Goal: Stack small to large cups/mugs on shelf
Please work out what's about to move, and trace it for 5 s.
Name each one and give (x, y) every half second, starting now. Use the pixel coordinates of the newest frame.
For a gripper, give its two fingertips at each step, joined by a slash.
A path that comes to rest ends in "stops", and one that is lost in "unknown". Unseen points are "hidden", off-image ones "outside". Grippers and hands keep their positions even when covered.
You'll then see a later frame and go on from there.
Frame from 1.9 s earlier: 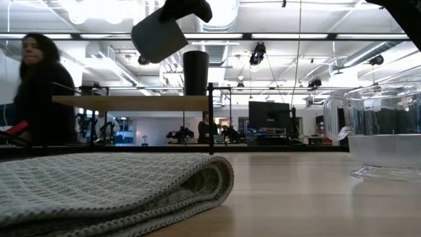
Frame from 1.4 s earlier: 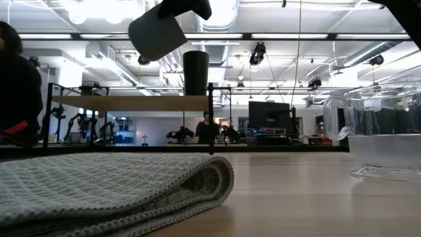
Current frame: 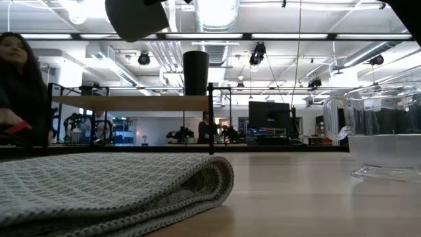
gray mug: (136, 11) (162, 30) (188, 48) (214, 67) (242, 87) (269, 109) (284, 127) (286, 133) stops
robot's right gripper: (146, 3)/(146, 3) outside (213, 35)/(213, 35) (224, 45)/(224, 45) (248, 53)/(248, 53) (284, 94)/(284, 94) (296, 109)/(296, 110) (293, 121)/(293, 121) (297, 114)/(297, 114) (294, 114)/(293, 115) (262, 81)/(262, 82)

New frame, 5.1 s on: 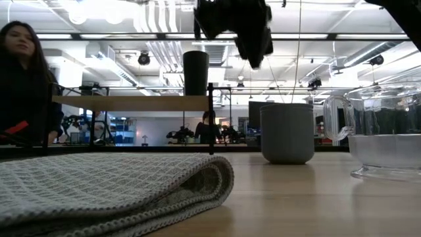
robot's left gripper: outside outside (171, 2)/outside (194, 25)/(194, 23) (228, 56)/(228, 56) (247, 83)/(247, 83) (249, 75)/(249, 75) (244, 68)/(244, 68) (243, 69)/(243, 69) (238, 77)/(238, 77) (239, 70)/(239, 70)
robot's right gripper: (256, 68)/(256, 70) (243, 22)/(244, 24) (257, 2)/(258, 4) outside (312, 53)/(312, 53) (288, 83)/(288, 83) (299, 74)/(299, 74) (308, 67)/(308, 67) (312, 63)/(312, 63) (300, 33)/(300, 33) (290, 25)/(290, 25)

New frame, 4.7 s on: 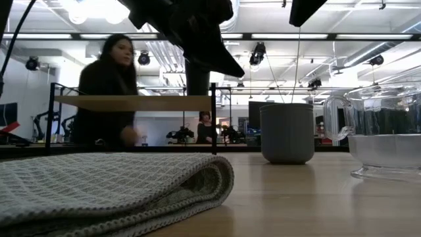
gray mug: (287, 133) (287, 133) (287, 133) (287, 133) (287, 133) (311, 134) (319, 134) stops
robot's left gripper: (240, 73)/(240, 73) (241, 68)/(241, 68) (260, 42)/(260, 42) (244, 88)/(244, 88) (252, 124)/(252, 124) (284, 108)/(284, 108) (288, 94)/(288, 94) (282, 81)/(282, 81) (272, 94)/(273, 93) (276, 95)/(280, 93) (273, 105)/(277, 105)
robot's right gripper: (294, 28)/(294, 28) (286, 22)/(286, 22) (277, 18)/(277, 19) (287, 25)/(287, 25) (286, 25)/(286, 25) (287, 25)/(287, 25) (320, 28)/(320, 28) (329, 24)/(330, 24) (330, 19)/(330, 19) outside outside

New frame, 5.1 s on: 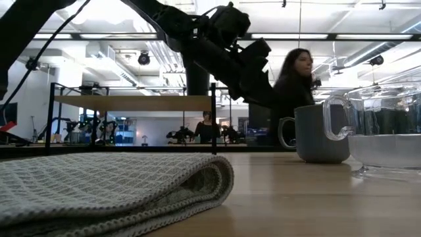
gray mug: (320, 134) (320, 134) (320, 134) (307, 127) (259, 93) (187, 42) (157, 60) (150, 78) stops
robot's left gripper: (274, 103)/(278, 102) (276, 115)/(278, 115) (281, 115)/(283, 115) (278, 121)/(278, 121) (228, 69)/(228, 68) (156, 22)/(156, 21) (124, 50)/(124, 49) (130, 65)/(130, 65) (126, 70)/(129, 68) (129, 48)/(132, 45) (115, 15)/(114, 6)
robot's right gripper: outside outside outside outside outside outside outside outside outside outside (313, 2)/(313, 2)

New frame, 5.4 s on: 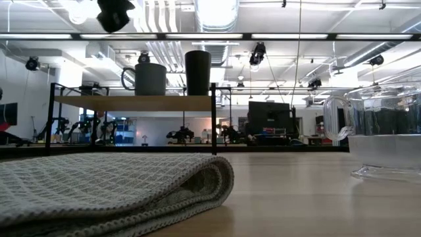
clear glass mug: (385, 130) (385, 130) (385, 130) (385, 130) (385, 130) (385, 130) (385, 130) (385, 130) (385, 130) (387, 126) (376, 86)
robot's left gripper: (131, 6)/outside (151, 9)/outside (153, 10)/outside (192, 7)/outside (258, 46)/(258, 31) (308, 70)/(314, 57) (312, 99)/(320, 90) (316, 92)/(325, 83) (322, 93)/(331, 84) (337, 98)/(344, 94) (327, 108)/(327, 108)
robot's right gripper: outside outside (377, 8)/(385, 14) outside outside outside outside outside outside outside outside

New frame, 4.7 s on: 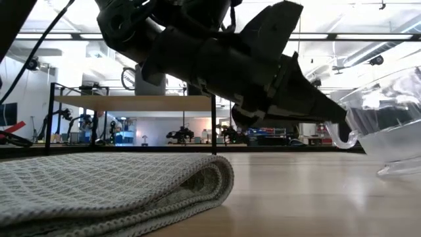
clear glass mug: (388, 123) (370, 68) (269, 58) (162, 51) (93, 50) (99, 59) (104, 67) (107, 75) (107, 80) stops
robot's left gripper: (333, 115)/(334, 115) (314, 73)/(314, 73) (187, 20)/(187, 20) (89, 25)/(89, 24) (70, 38)/(70, 38) (85, 40)/(85, 40) (89, 54)/(90, 53) (84, 59)/(85, 59) (89, 70)/(89, 70) (86, 75)/(86, 75) (86, 71)/(89, 71)

